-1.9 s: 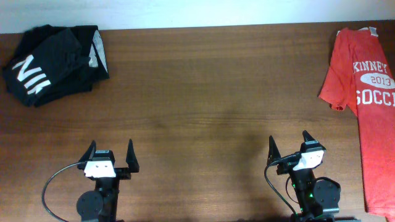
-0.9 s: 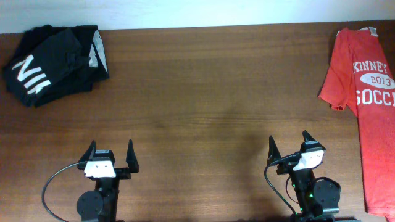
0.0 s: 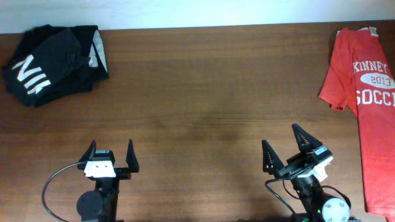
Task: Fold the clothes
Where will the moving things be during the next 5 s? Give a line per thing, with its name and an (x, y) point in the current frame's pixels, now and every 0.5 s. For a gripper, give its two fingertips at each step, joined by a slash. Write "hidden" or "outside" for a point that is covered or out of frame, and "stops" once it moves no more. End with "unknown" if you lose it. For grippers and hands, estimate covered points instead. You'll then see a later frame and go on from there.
red soccer t-shirt: (372, 107) (372, 107) (372, 107) (372, 107) (372, 107) (361, 109) (307, 118) (253, 127) (242, 128) stops
robot's left gripper: (95, 142)/(129, 141) (95, 142)/(129, 141) (95, 142)/(129, 141) (95, 142)/(129, 141) (95, 142)/(129, 141) (95, 142)/(129, 141) (95, 142)/(129, 141) (95, 142)/(129, 141) (95, 142)/(129, 141) (106, 132)/(141, 140) (112, 78)/(143, 90)
robot's right gripper: (265, 139)/(293, 124) (301, 80)/(343, 79) (323, 55)/(358, 57) (316, 84)/(342, 86) (314, 92)/(334, 94) (330, 85)/(330, 85) (301, 16)/(301, 16) (164, 80)/(178, 66) (248, 74)/(282, 64) (275, 82)/(311, 87) (277, 91)/(314, 98)

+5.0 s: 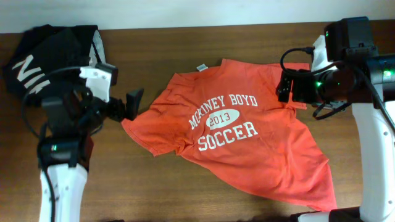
red soccer t-shirt: (242, 128) (242, 128) (242, 128) (238, 128) (212, 123) (189, 120) (189, 120) (189, 120) (201, 99) (209, 83) (209, 83)
robot's left gripper: (112, 78)/(143, 90) (112, 103)/(139, 102) (105, 125)/(131, 121) (121, 123)/(123, 123) (75, 91)/(75, 91) (68, 100)/(68, 100) (69, 100)/(69, 100) (70, 101)/(70, 101) (75, 100)/(75, 100) (114, 92)/(114, 92) (117, 94)/(117, 94)
robot's right gripper: (277, 91)/(314, 98) (299, 106)/(339, 118) (295, 110)/(334, 122) (295, 109)/(334, 120) (283, 84)/(319, 95) (245, 76)/(266, 83) (241, 89)/(256, 95) (241, 93)/(264, 102) (252, 58)/(252, 59) (260, 34)/(289, 44) (264, 94)/(294, 100)

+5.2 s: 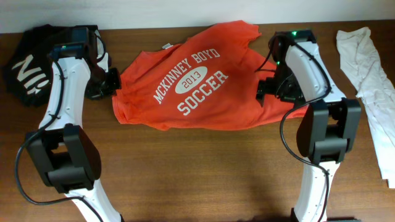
red soccer t-shirt: (209, 83) (209, 83) (208, 81) (207, 76) (207, 76) (207, 76) (209, 75) (210, 73) stops
robot's right gripper: (263, 106)/(292, 111) (259, 117)/(275, 121) (277, 82)/(278, 83) (259, 78)/(285, 87) (259, 101)/(281, 109) (259, 102)/(260, 102) (251, 47)/(255, 48) (257, 82)/(276, 87) (250, 86)/(267, 90) (266, 83)/(284, 90) (275, 87)/(276, 87)

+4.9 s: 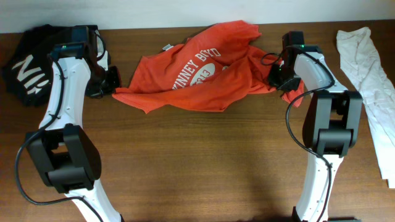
red soccer t-shirt: (210, 73) (215, 72) (206, 100) (193, 137) (196, 119) (211, 113) stops
robot's left gripper: (115, 92)/(115, 92) (114, 84)/(114, 84) (96, 73)/(96, 73) (24, 105)/(24, 105) outside (134, 32)/(159, 29) (113, 46)/(146, 41) (106, 71)/(142, 67) (142, 156)/(172, 149) (144, 189)/(172, 180) (162, 182)/(162, 181)
robot's right gripper: (272, 85)/(279, 88) (299, 73)/(299, 73) (333, 47)/(333, 48) (391, 75)/(392, 75) (343, 24)/(345, 24) (300, 34)/(327, 46) (324, 46)/(354, 62) (324, 62)/(357, 80) (312, 74)/(343, 90) (311, 73)/(342, 87) (332, 84)/(362, 103)

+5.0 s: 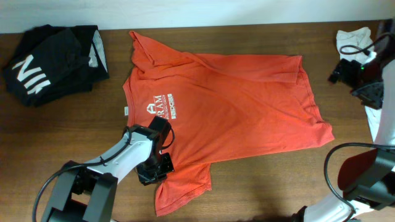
red soccer t-shirt: (211, 113) (211, 113) (211, 113) (211, 113) (211, 114) (210, 115) (212, 112) (211, 99) (209, 92) stops
robot's left gripper: (162, 182)/(162, 181) (162, 182)/(162, 182) (161, 182)/(162, 182) (161, 182)/(162, 182) (161, 182)/(162, 182) (161, 182)/(161, 182) (149, 179)/(149, 179) (135, 130)/(135, 130) (140, 112)/(140, 112) (128, 100)/(154, 93) (143, 46)/(165, 42)
robot's right gripper: (332, 84)/(362, 103) (320, 120)/(343, 139) (325, 134)/(336, 145) (320, 134)/(331, 145) (319, 143)/(336, 159) (324, 142)/(331, 149) (340, 145)/(340, 145) (331, 115)/(331, 115) (329, 86)/(329, 86) (319, 75)/(343, 92) (301, 69)/(327, 82)

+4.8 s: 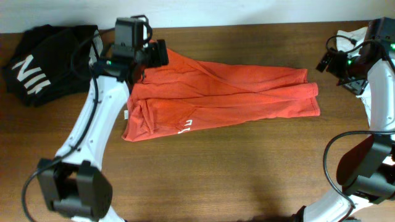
red soccer t-shirt: (209, 93) (209, 93) (209, 93) (209, 93) (209, 93) (209, 93) (209, 91) (214, 97) (218, 102) (219, 105) (219, 107)
robot's left gripper: (138, 52)/(164, 48) (154, 62)/(172, 58) (163, 63)/(163, 63) (162, 55)/(162, 55) (162, 56)/(162, 56) (162, 57)/(162, 57) (161, 56)/(161, 56) (157, 66)/(157, 66) (147, 103)/(147, 103) (151, 108)/(155, 108) (177, 101)/(177, 101)
robot's right gripper: (316, 68)/(342, 84) (285, 70)/(312, 81) (287, 74)/(315, 85) (297, 57)/(325, 65) (285, 81)/(304, 85) (292, 80)/(298, 81) (306, 69)/(306, 69) (326, 62)/(326, 62) (336, 70)/(337, 70) (327, 72)/(347, 82) (304, 81)/(304, 81)

